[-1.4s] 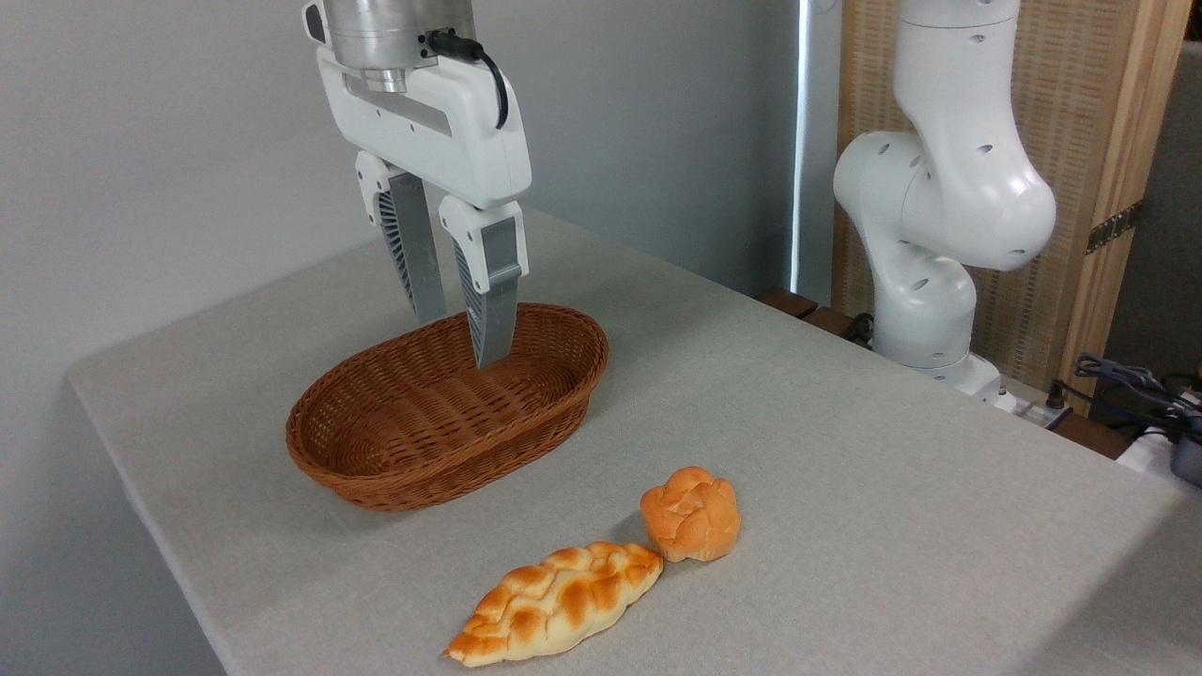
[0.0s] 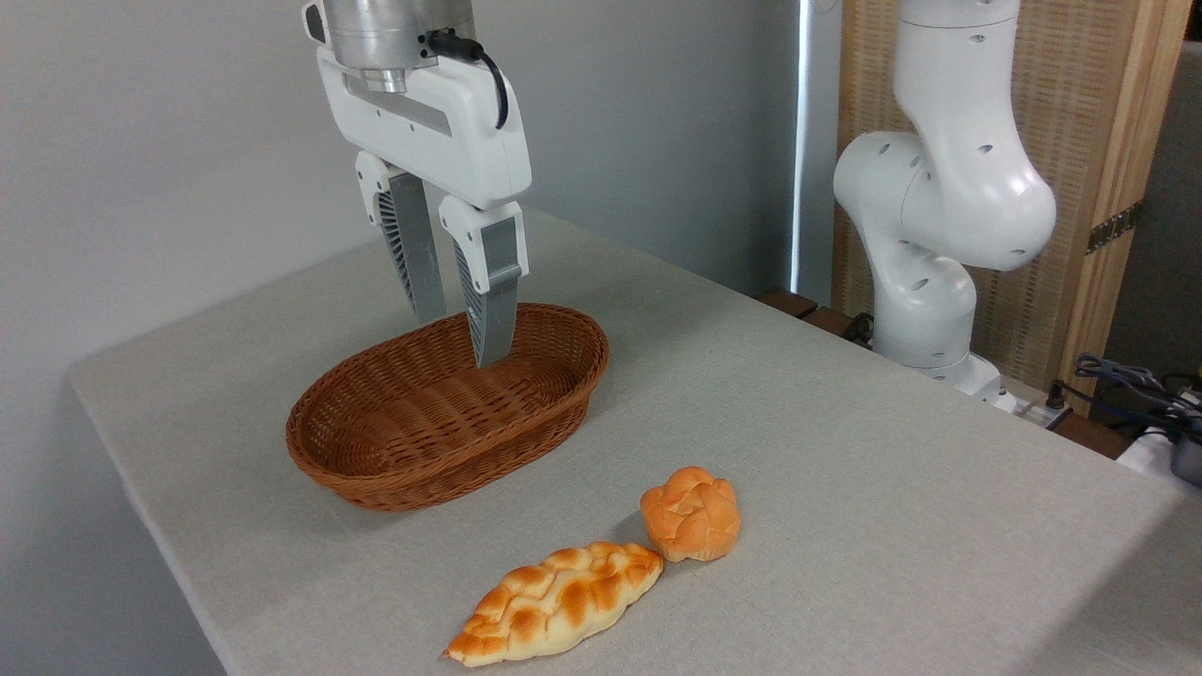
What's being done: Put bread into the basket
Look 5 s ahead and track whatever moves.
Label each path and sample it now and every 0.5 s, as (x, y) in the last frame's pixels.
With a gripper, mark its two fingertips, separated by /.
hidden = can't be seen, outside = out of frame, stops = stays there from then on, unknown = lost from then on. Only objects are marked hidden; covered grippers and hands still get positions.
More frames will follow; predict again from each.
long braided bread loaf: (556, 603) (556, 603) (556, 603) (556, 603) (556, 603) (556, 603) (555, 604) (556, 607) (558, 603) (496, 466) (430, 346)
robot gripper: (430, 321)/(492, 364) (445, 336)/(507, 381) (513, 453)/(590, 499) (547, 502)/(618, 556) (568, 537)/(635, 596) (559, 554)/(624, 614) (541, 572)/(605, 631) (539, 580)/(592, 633) (545, 582)/(586, 620) (483, 438)/(524, 473) (419, 329)/(451, 359)

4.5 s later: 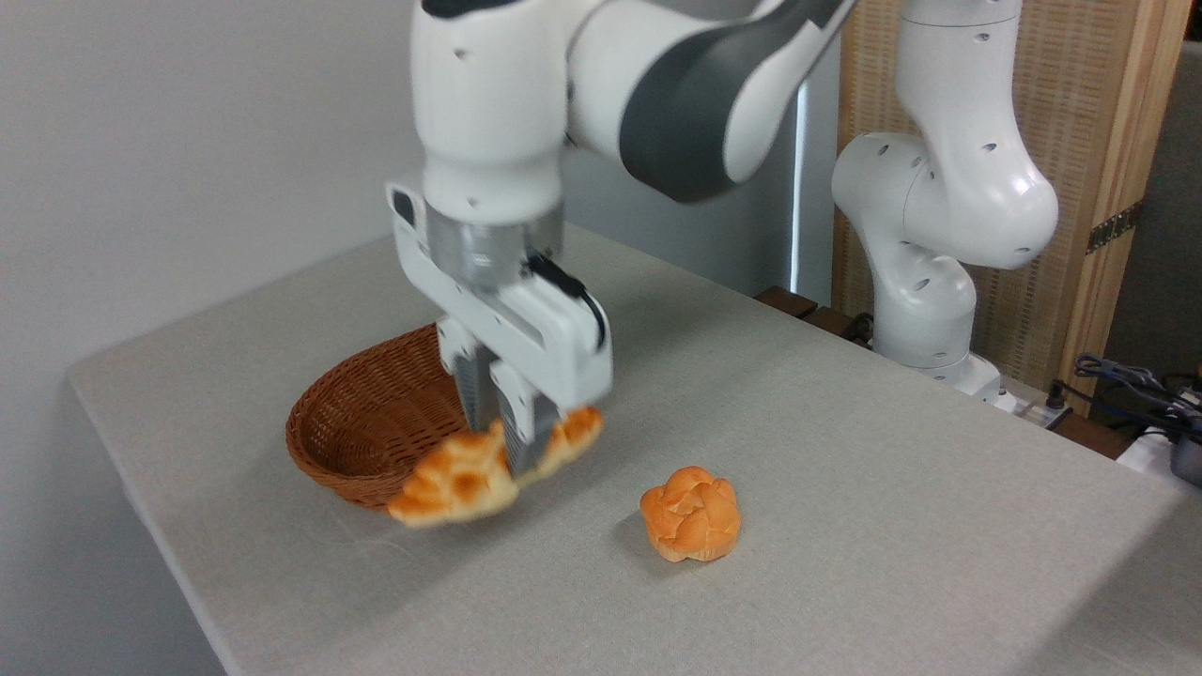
long braided bread loaf: (496, 466) (430, 346) (414, 375) (419, 405) (430, 429) stops
robot gripper: (483, 438)/(524, 473) (419, 329)/(451, 359) (405, 358)/(435, 388) (397, 358)/(438, 402) (392, 351)/(438, 402) (411, 335)/(461, 384) (437, 318)/(490, 363) (457, 304)/(511, 345) (452, 302)/(504, 344) (450, 303)/(502, 346) (454, 311)/(507, 353)

